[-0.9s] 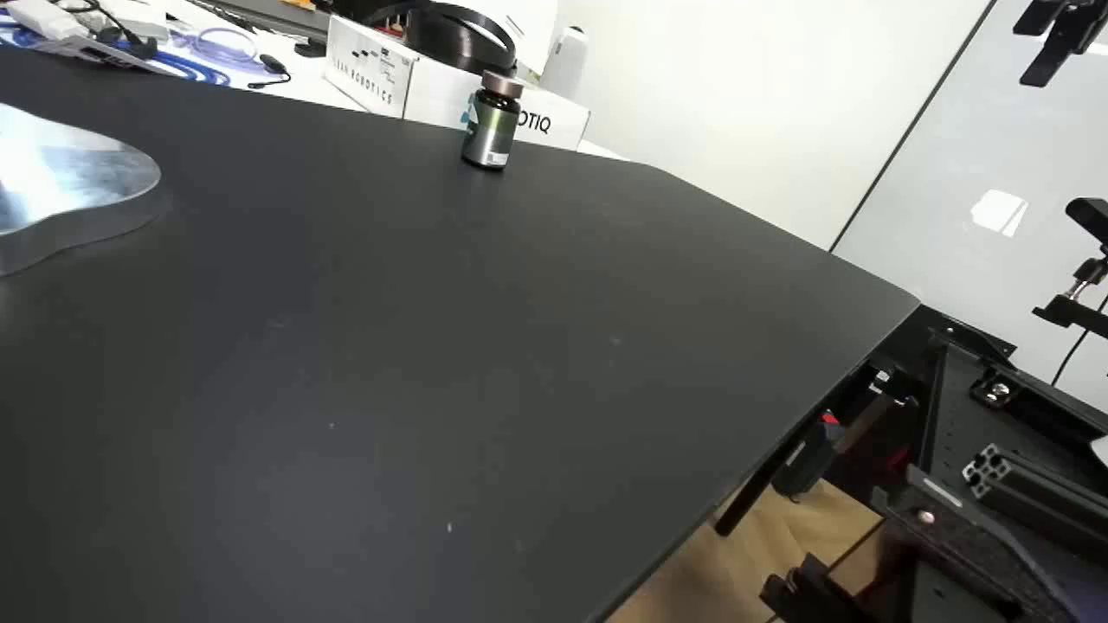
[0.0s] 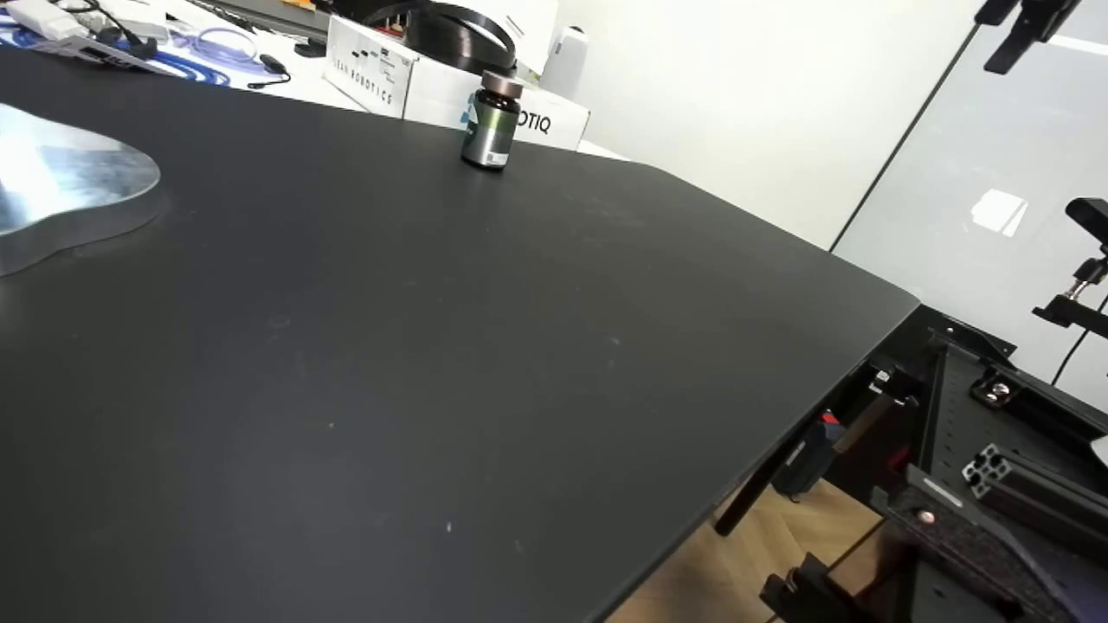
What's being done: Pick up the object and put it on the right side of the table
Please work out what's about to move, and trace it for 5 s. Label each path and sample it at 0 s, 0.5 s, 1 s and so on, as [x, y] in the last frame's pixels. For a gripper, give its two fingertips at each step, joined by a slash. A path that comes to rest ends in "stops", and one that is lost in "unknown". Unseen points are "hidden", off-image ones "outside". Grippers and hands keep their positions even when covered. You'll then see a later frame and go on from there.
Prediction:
dark pill bottle with green label and copper cap: [493, 121] [493, 121] [493, 121] [493, 121] [493, 121] [493, 121] [493, 121] [493, 121] [493, 121] [507, 83] [523, 38]
black two-finger gripper: [987, 21]/[995, 69] [811, 2]/[839, 38] [668, 0]/[705, 16] outside outside [537, 0]/[585, 7] [498, 25]/[548, 44] [482, 45]/[532, 66] [480, 65]/[529, 84] [498, 36]/[539, 50] [519, 0]/[552, 7]

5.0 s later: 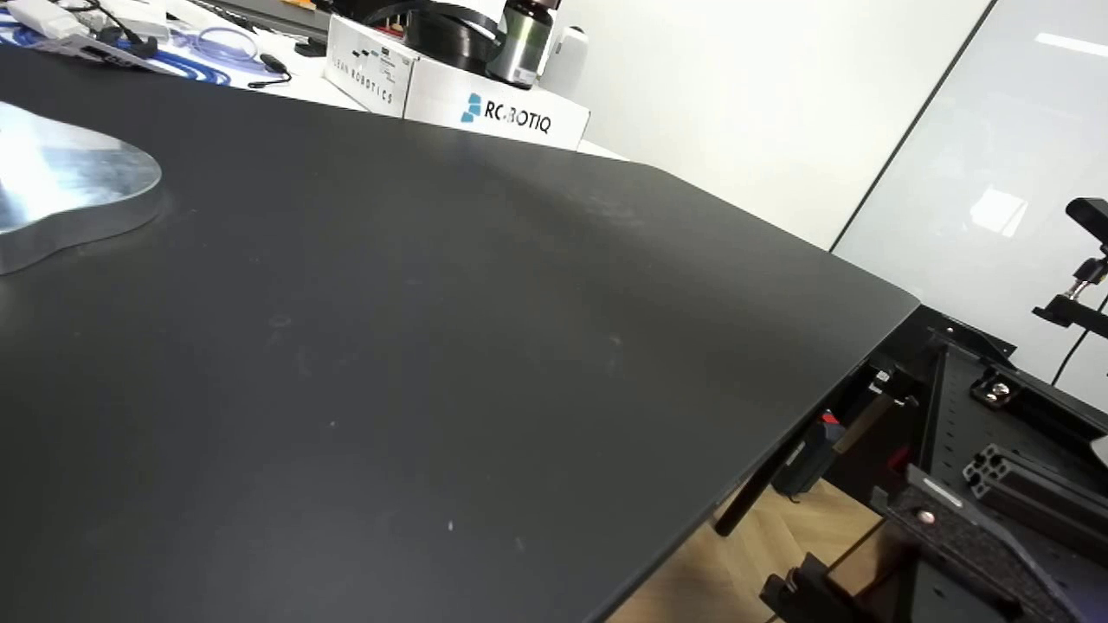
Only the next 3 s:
dark pill bottle with green label and copper cap: [523, 38] [592, 56] [662, 74] [707, 99] [705, 138] [702, 171] [696, 179]
black two-finger gripper: [519, 0]/[552, 7] [590, 17]/[622, 24] [661, 34]/[691, 42] [708, 59]/[736, 68] [706, 101]/[733, 112] [705, 128]/[733, 141] [708, 91]/[745, 111]

